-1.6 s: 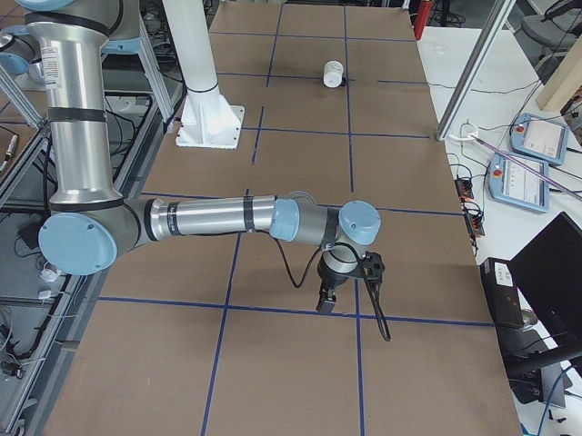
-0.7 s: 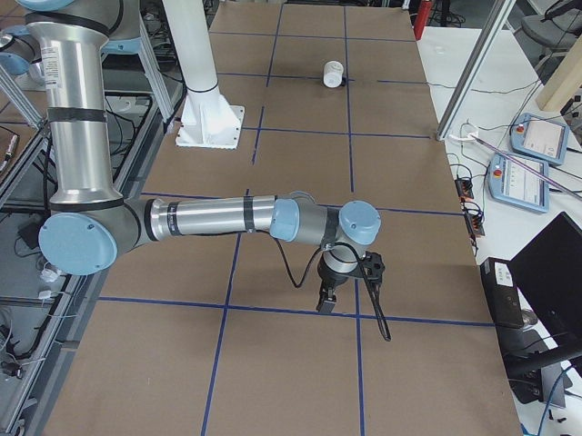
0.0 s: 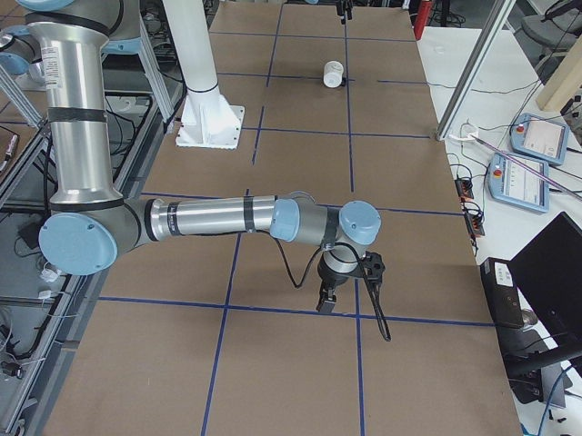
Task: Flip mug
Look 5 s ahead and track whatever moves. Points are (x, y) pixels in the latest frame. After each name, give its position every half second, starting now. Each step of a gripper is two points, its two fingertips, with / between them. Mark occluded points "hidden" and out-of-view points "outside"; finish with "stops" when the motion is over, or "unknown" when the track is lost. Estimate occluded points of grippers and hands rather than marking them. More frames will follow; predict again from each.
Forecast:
right gripper: (343, 24)/(349, 19) (339, 37)/(345, 33) (336, 51)/(340, 46) (334, 61)/(337, 57) (336, 63)/(337, 61) (336, 65)/(337, 65) (336, 67)/(336, 67) (336, 65)/(336, 65) (335, 64)/(335, 63) (337, 67)/(337, 66) (341, 79)/(341, 76)

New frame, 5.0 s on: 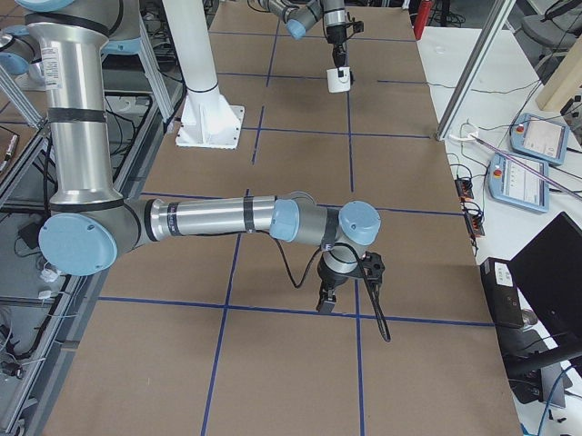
white mug with dark handle: (339, 80) (337, 93) (334, 106) (330, 113) (324, 116) (318, 120) (314, 123) stops
right gripper: (341, 77)/(341, 74) (336, 93)/(336, 90) (330, 110)/(331, 106) (325, 118)/(326, 115) (320, 122)/(321, 118) (313, 126)/(315, 122) (306, 130)/(311, 123) (310, 121)/(314, 113) (314, 109)/(317, 102) outside outside

